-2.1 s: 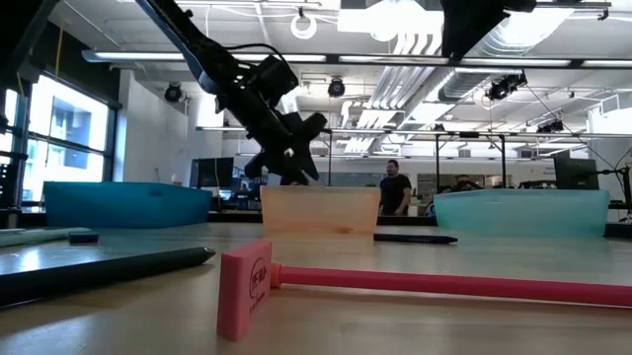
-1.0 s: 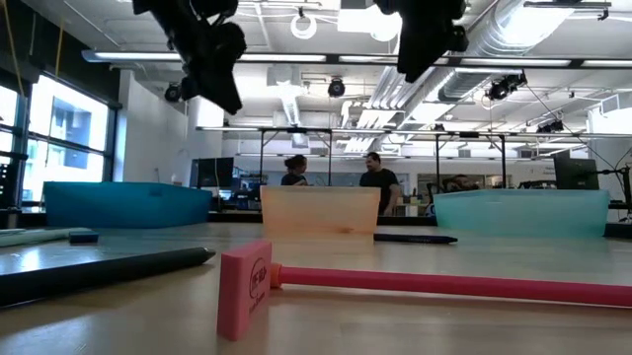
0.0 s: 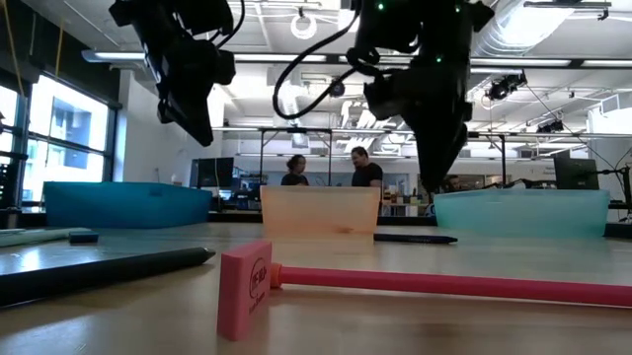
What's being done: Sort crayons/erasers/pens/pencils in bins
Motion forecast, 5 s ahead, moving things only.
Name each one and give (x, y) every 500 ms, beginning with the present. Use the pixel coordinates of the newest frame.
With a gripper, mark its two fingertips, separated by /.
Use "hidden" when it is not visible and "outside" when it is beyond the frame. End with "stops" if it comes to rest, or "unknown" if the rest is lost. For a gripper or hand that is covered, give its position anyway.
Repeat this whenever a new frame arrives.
dark blue pen: (415, 239) (415, 239) (415, 239) (412, 230) (401, 207) (371, 136) (364, 62) hidden hidden hidden (301, 3)
robot's left gripper: (208, 145)/(209, 142) (207, 145)/(209, 142) (207, 145)/(209, 142) (207, 146)/(210, 143) (197, 149)/(200, 140) (229, 128)/(227, 112) (273, 92)/(272, 74) (299, 53)/(299, 32) (308, 36)/(306, 4) (316, 6)/outside outside
robot's right gripper: (428, 187)/(432, 191) (419, 232)/(422, 231) (424, 246)/(425, 245) (426, 247)/(426, 247) (415, 218)/(415, 218) (378, 141)/(378, 141) (364, 62)/(364, 62) (359, 32)/(359, 32) outside outside (312, 1)/(312, 1)

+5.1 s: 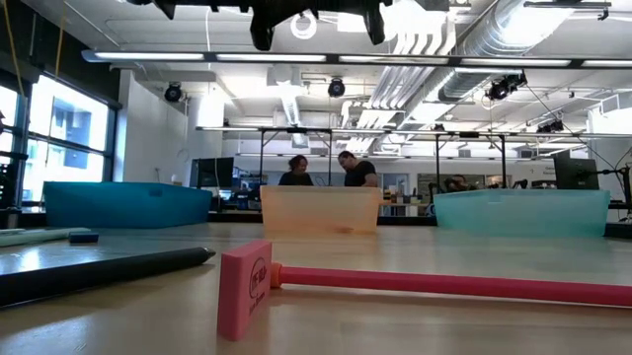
dark blue pen: (301, 3) (300, 3) (300, 4) (268, 79) (199, 104) (153, 140) (143, 166) (145, 174) hidden hidden hidden
robot's left gripper: outside outside outside (278, 79)/(278, 77) (208, 103)/(210, 103) (159, 139)/(161, 139) (152, 174)/(154, 174) (147, 183)/(150, 184) (145, 182)/(153, 183) (179, 148)/(187, 146) (200, 114)/(206, 108)
robot's right gripper: (309, 2)/(309, 2) (307, 5)/(308, 5) (307, 3)/(310, 12) (316, 25)/(323, 43) (325, 47)/(333, 63) (326, 51)/(334, 66) (328, 54)/(335, 69) (329, 55)/(336, 70) (342, 68)/(351, 83) (349, 63)/(356, 77) (377, 42)/(382, 56)

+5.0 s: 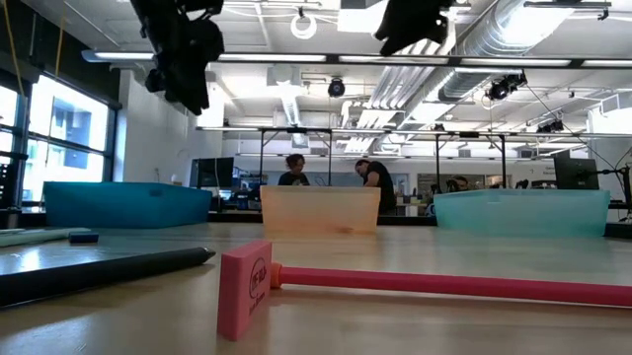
pink pen with orange tip: (458, 285) (458, 285) (458, 285) (458, 285) (458, 285) (458, 285) (457, 282) (454, 271) (445, 249) (431, 212) (358, 125)
robot's left gripper: (200, 114)/(206, 108) (214, 100)/(218, 91) (214, 98)/(217, 89) (212, 111)/(218, 102) (185, 121)/(191, 114) (183, 118)/(188, 111) (182, 116)/(187, 109) (156, 122)/(160, 116) (135, 121)/(136, 116) (114, 119)/(113, 115) (115, 103)/(115, 97)
robot's right gripper: (377, 42)/(382, 56) (394, 38)/(398, 58) (464, 91)/(467, 113) (539, 132)/(524, 150) (615, 196)/(569, 207) outside/(585, 295) (630, 338)/(602, 321) (621, 331)/(619, 330) (619, 324)/(619, 324) (550, 255)/(550, 255) (414, 135)/(414, 135)

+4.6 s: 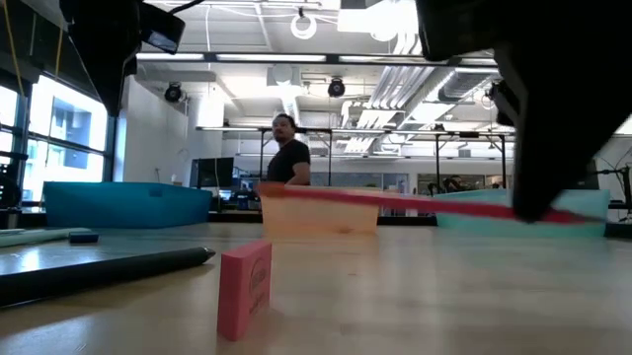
pink pen with orange tip: (428, 204) (341, 106) (319, 109) (324, 128) (325, 155) (323, 184) (323, 206) (324, 228) stops
robot's left gripper: (114, 116)/(113, 113) (116, 100)/(116, 94) (134, 99)/(134, 94) (174, 89)/(177, 81) (174, 90)/(177, 83) (186, 85)/(191, 76) (194, 80)/(199, 71) (193, 81)/(198, 71) (176, 84)/(194, 65) (151, 108)/(175, 94) (56, 129)/(90, 123)
robot's right gripper: (522, 229)/(522, 229) (391, 118)/(391, 118) (343, 114)/(343, 114) (344, 133)/(344, 133) (342, 177)/(342, 177) (343, 190)/(343, 190) (344, 191)/(345, 191) (340, 190)/(349, 192) (339, 153)/(349, 157) (346, 123)/(355, 127) (348, 125)/(356, 129)

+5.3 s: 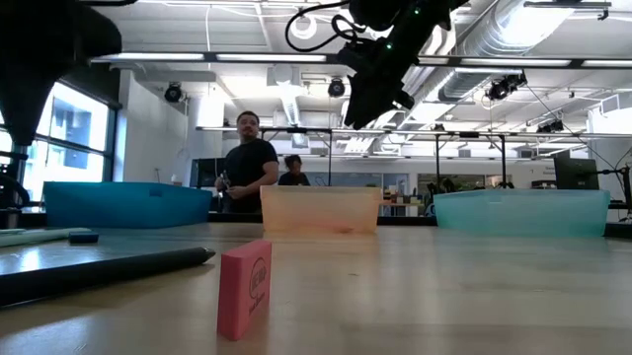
light green pen: (32, 236) (32, 236) (32, 236) (32, 236) (36, 235) (62, 200) (92, 157) (203, 102) (267, 57) (289, 28) (290, 17)
robot's left gripper: outside/(22, 146) outside/(32, 187) outside/(26, 226) outside outside outside (69, 164)/(71, 163) (186, 111)/(187, 109) (252, 69)/(253, 68) (277, 44)/(277, 42) (283, 31)/(283, 29)
robot's right gripper: (347, 125)/(355, 128) (346, 124)/(354, 128) (346, 124)/(354, 128) (345, 123)/(353, 127) (345, 123)/(353, 127) (346, 111)/(352, 114) (343, 67)/(346, 76) (327, 34)/(328, 47) (323, 17)/(324, 33) outside/(332, 8) outside

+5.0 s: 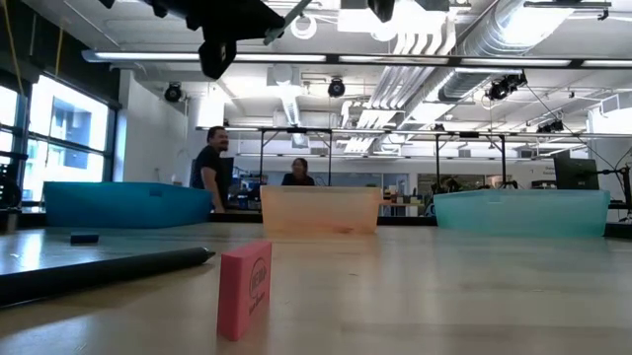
light green pen: (290, 17) (291, 8) (294, 12) (312, 36) (375, 65) (473, 51) (576, 26) hidden hidden hidden hidden
robot's left gripper: (283, 31)/(283, 29) (288, 21)/(288, 19) (289, 28)/(289, 26) (286, 41)/(287, 28) (279, 64)/(282, 48) (277, 68)/(279, 53) (263, 90)/(271, 78) (232, 116)/(244, 101) (198, 119)/(217, 99) (170, 110)/(189, 90) (167, 108)/(185, 88)
robot's right gripper: outside outside outside (312, 6)/(312, 7) (363, 49)/(364, 50) (457, 32)/(458, 34) outside outside outside outside outside

